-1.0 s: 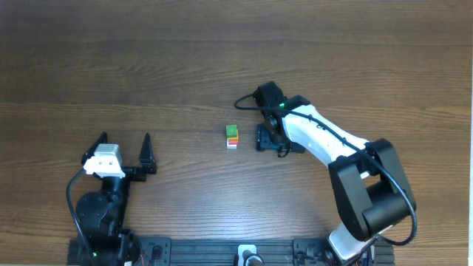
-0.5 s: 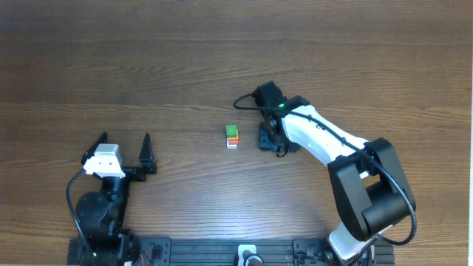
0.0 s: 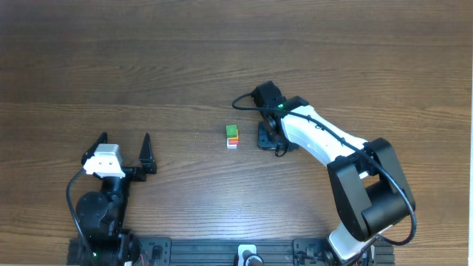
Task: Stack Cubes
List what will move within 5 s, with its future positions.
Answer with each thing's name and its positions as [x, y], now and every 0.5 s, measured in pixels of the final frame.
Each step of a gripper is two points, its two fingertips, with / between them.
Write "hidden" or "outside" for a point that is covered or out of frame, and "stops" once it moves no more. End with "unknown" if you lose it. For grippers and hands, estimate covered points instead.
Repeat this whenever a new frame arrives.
robot's right gripper: [272, 142]/[282, 143] [274, 142]/[279, 142] [262, 114]/[268, 114] [233, 127]/[239, 127] [232, 129]/[237, 128] [233, 128]/[239, 127] [232, 127]/[238, 126] [231, 126]/[237, 126] [230, 127]/[236, 127] [225, 128]/[241, 127] [215, 128]/[251, 126]

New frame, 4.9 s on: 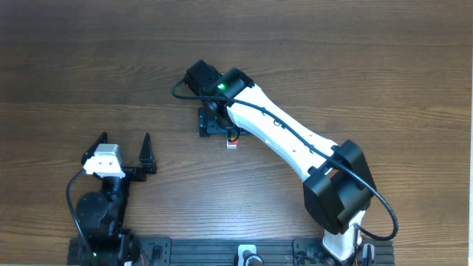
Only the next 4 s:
robot's right gripper: [215, 129]/[250, 127] [228, 107]/[263, 105] [316, 72]/[358, 78] [335, 118]/[378, 124] [335, 132]/[377, 136] [330, 132]/[370, 135] [327, 134]/[367, 137] stops

